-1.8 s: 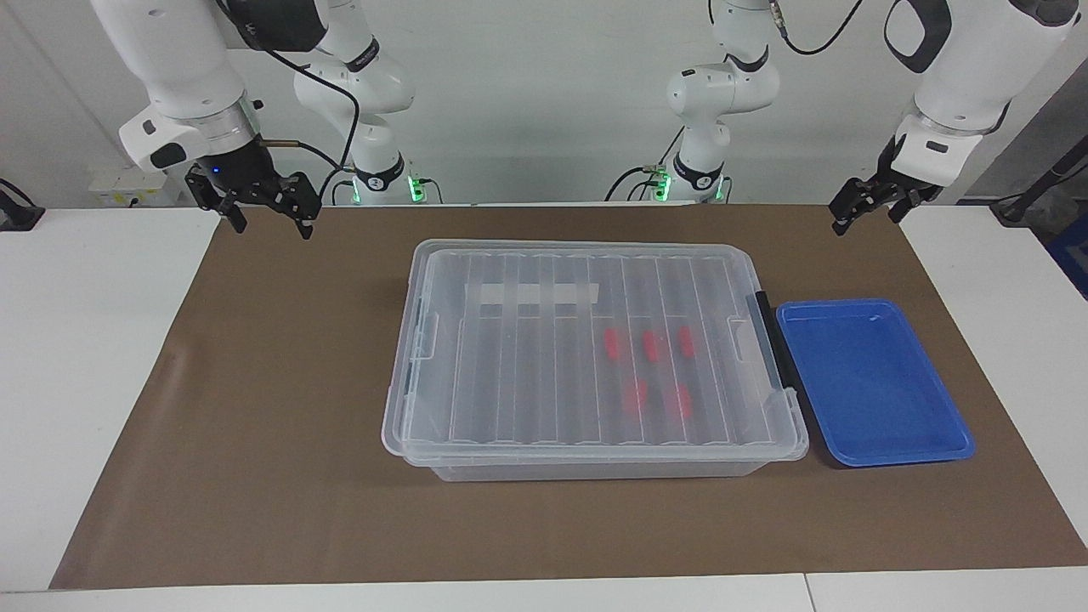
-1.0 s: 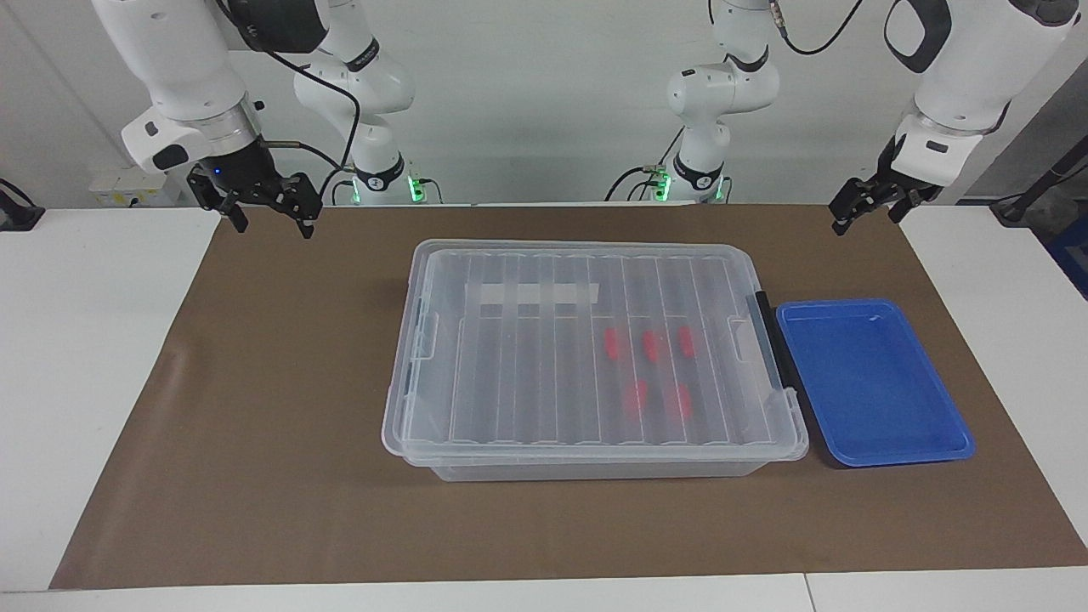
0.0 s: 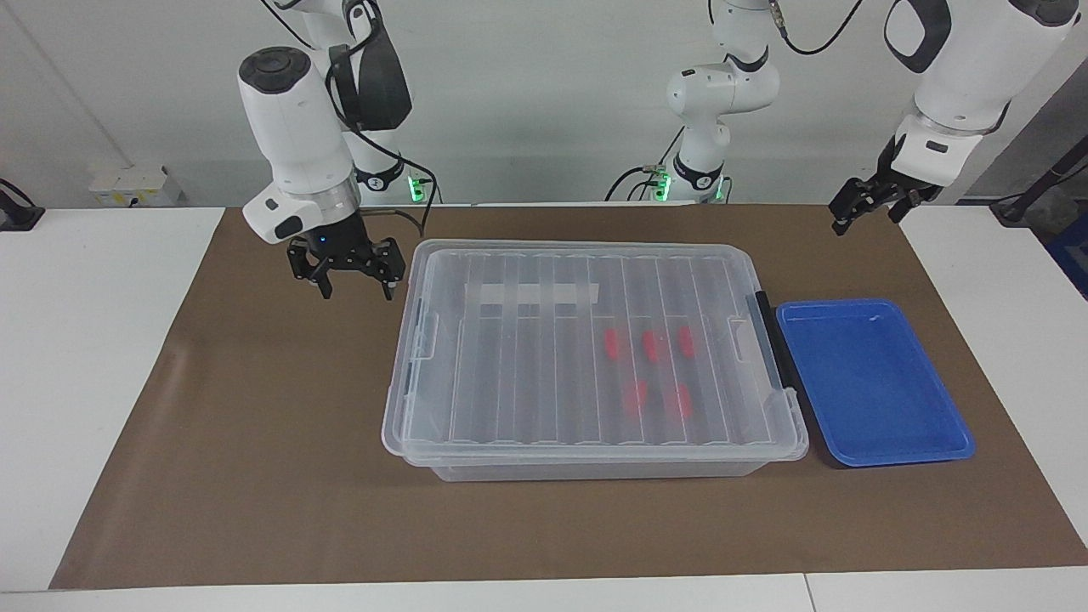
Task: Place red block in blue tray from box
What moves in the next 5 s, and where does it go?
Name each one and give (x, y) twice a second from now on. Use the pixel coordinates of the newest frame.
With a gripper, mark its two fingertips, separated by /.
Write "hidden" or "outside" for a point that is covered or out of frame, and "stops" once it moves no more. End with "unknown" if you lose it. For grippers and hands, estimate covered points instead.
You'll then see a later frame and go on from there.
clear plastic lid: (588, 347) (588, 347) (588, 347) (587, 347) (573, 347) (522, 347) (479, 347) (435, 347) (422, 347) stops
robot's left gripper: (842, 230)/(894, 218) (830, 231)/(883, 221) (795, 232)/(849, 227) (776, 230)/(831, 228) (756, 245)/(806, 236) (734, 265)/(782, 255) (697, 311)/(745, 301) (682, 335)/(728, 326) (667, 346)/(712, 336) (651, 348)/(693, 338) (631, 340)/(671, 330)
robot's right gripper: (331, 295)/(388, 297) (358, 321)/(412, 321) (365, 321)/(418, 321) (365, 322)/(418, 322) (341, 327)/(395, 325) (290, 331)/(347, 325) (256, 334)/(314, 322) (217, 335)/(275, 318) (204, 334)/(263, 316) (200, 325)/(260, 309) (226, 288)/(284, 287)

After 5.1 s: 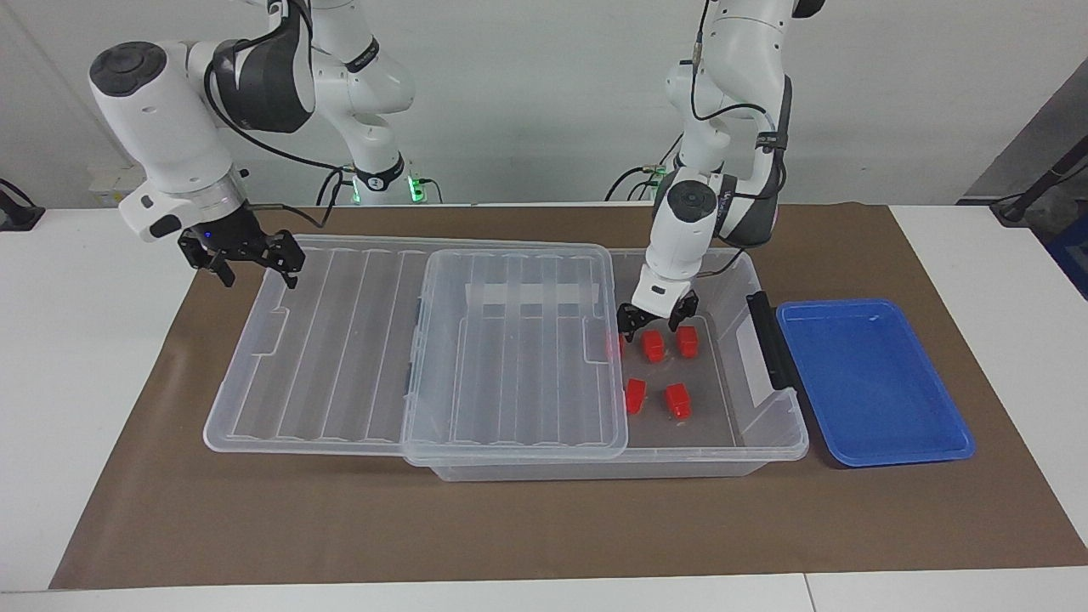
red block: (653, 347) (653, 347) (653, 347) (657, 346) (675, 340) (710, 313) (790, 286) (867, 291) (899, 313) (888, 340) (871, 364)
robot's left gripper: (629, 340)/(670, 330) (634, 342)/(663, 334) (635, 346)/(659, 340) (639, 347)/(654, 344) (658, 340)/(674, 335) (695, 310)/(712, 303) (775, 279)/(794, 275) (855, 275)/(874, 274) (881, 310)/(899, 308) (869, 340)/(885, 338) (852, 366)/(867, 363)
robot's right gripper: (232, 282)/(291, 284) (225, 242)/(285, 250) (219, 227)/(281, 235) (226, 231)/(286, 239) stops

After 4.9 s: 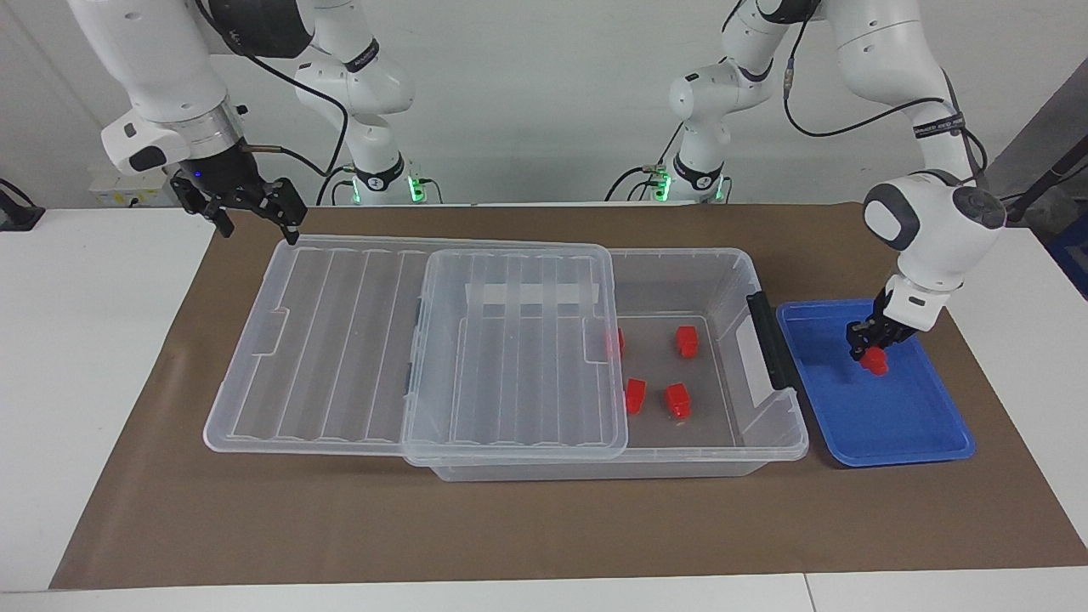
clear plastic lid: (422, 347) (422, 347) (422, 347) (422, 347) (422, 347) (423, 347) (453, 347) (508, 347) (560, 347) (583, 347) (588, 347)
red block: (874, 360) (862, 377) stops
robot's left gripper: (857, 359)/(872, 356) (847, 376)/(862, 373) (839, 378)/(863, 373) (837, 370)/(877, 362) (857, 312)/(905, 306) (808, 298)/(860, 298) (851, 216)/(908, 213) (846, 213)/(905, 212) (840, 252)/(897, 251) (833, 237)/(891, 236) (832, 236)/(891, 237)
robot's right gripper: (231, 232)/(292, 239) (231, 232)/(292, 239) (233, 234)/(289, 241) (234, 286)/(239, 287) (215, 339)/(215, 339) (231, 354)/(231, 354) (265, 353)/(265, 353) (317, 340)/(318, 340) (368, 330)/(369, 330) (392, 325)/(393, 325) (396, 324)/(396, 324)

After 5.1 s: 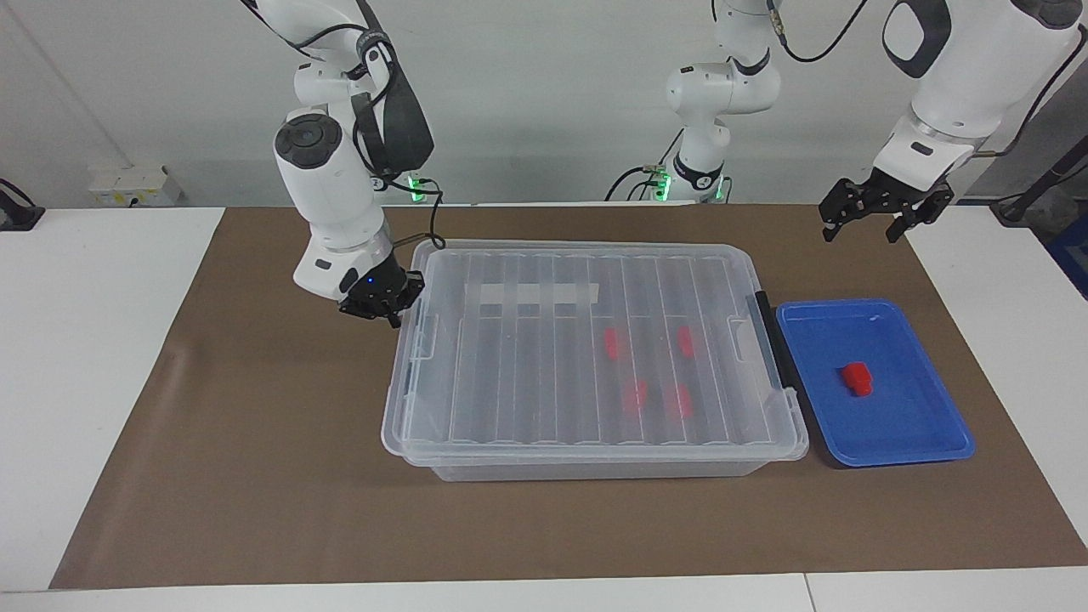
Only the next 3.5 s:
robot's right gripper: (395, 323)/(395, 323) (354, 298)/(356, 297) (263, 283)/(309, 285) (221, 232)/(281, 238) stops

